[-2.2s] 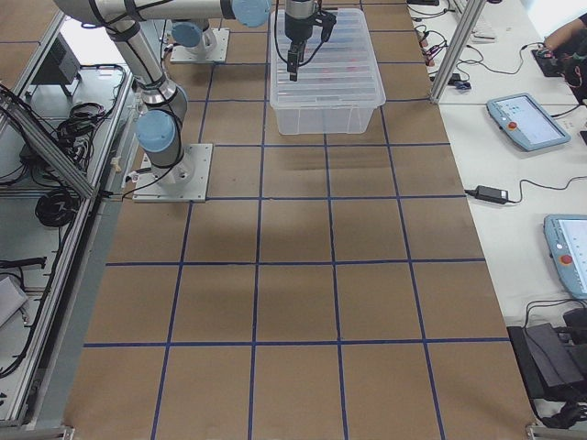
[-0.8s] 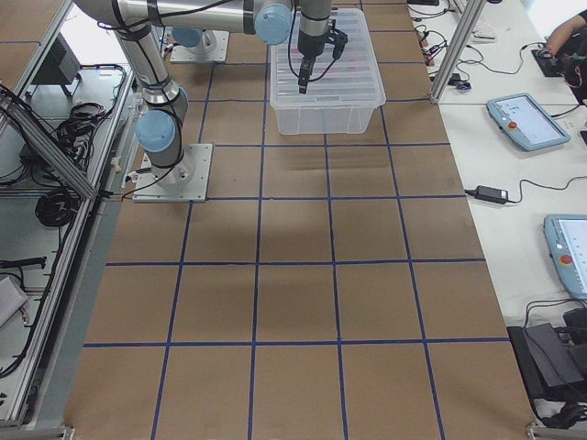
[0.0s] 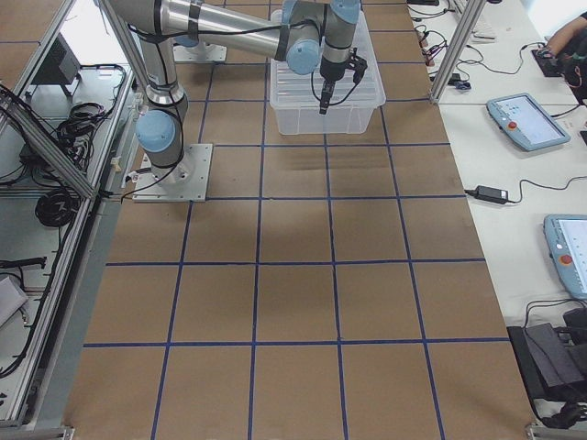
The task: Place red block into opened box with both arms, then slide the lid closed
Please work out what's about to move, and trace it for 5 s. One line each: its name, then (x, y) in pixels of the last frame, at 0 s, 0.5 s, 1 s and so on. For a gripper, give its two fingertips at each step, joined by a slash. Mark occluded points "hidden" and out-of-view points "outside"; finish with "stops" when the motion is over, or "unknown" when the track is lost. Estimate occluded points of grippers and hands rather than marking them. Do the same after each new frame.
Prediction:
clear plastic box lid: (322, 54) (322, 54) (322, 59) (323, 65) (323, 71) (324, 82) (324, 88) (325, 93) stops
robot's left gripper: outside outside outside outside outside outside outside outside outside/(320, 4) (318, 12)/(319, 21) (314, 21)/(316, 29)
robot's right gripper: (328, 98)/(324, 115) (331, 102)/(327, 118) (331, 105)/(327, 122) (332, 113)/(329, 130) (333, 125)/(331, 142) (333, 137)/(333, 155) (332, 144)/(334, 163) (331, 150)/(333, 170) (331, 148)/(333, 167) (331, 130)/(333, 150) (329, 119)/(330, 141)

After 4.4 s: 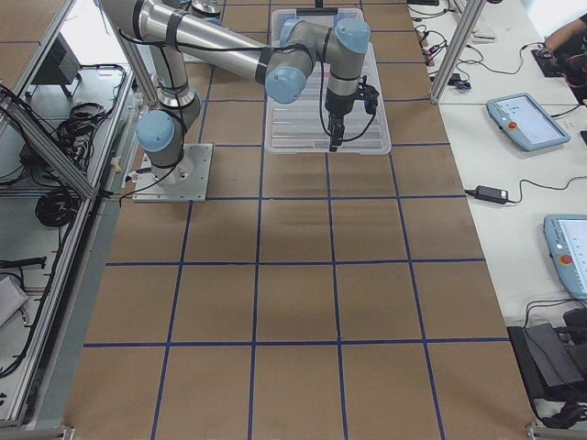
robot's left gripper: (318, 10)/(319, 19) (315, 19)/(317, 28) (315, 21)/(315, 24) (318, 8)/(319, 12) outside (325, 11)/(326, 16) (323, 31)/(324, 36) (318, 43)/(319, 47) (317, 48)/(318, 53) (323, 34)/(325, 44) (323, 6)/(326, 17)
robot's right gripper: (332, 132)/(333, 152) (329, 120)/(331, 141) stops

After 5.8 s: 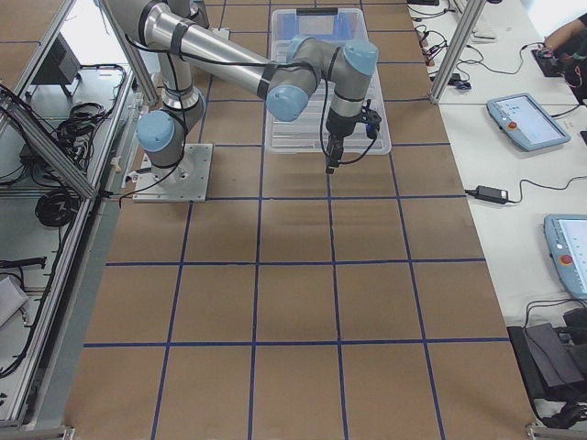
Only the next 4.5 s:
clear plastic box lid: (325, 93) (325, 93) (325, 93) (324, 81) (324, 69) (323, 61) (322, 55) stops
robot's right gripper: (330, 152)/(330, 172) (324, 158)/(323, 177) (321, 157)/(320, 177) (323, 146)/(323, 165) (325, 128)/(324, 144) (326, 114)/(323, 131) (324, 108)/(322, 124) (327, 106)/(325, 122) (332, 82)/(329, 100) (315, 61)/(312, 80)

